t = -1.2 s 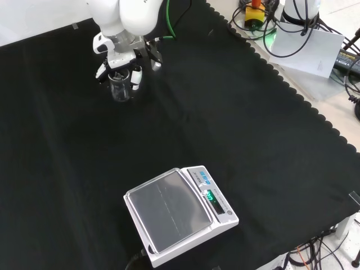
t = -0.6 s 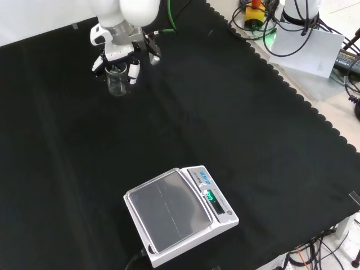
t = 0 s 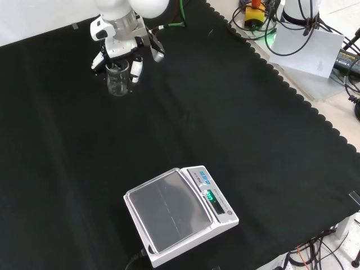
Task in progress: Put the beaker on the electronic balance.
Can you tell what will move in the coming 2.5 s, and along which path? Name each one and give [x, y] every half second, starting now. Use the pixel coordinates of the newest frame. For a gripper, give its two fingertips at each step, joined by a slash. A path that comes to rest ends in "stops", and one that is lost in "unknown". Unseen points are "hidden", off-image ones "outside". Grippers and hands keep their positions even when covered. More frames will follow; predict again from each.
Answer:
clear glass beaker: [118, 78] [125, 92] [139, 122] [152, 150] [162, 170] [173, 189]
robot gripper: [104, 78]/[129, 85] [111, 91]/[140, 99] [123, 124]/[156, 128] [135, 154]/[170, 155] [145, 176]/[181, 175] [155, 198]/[191, 196]

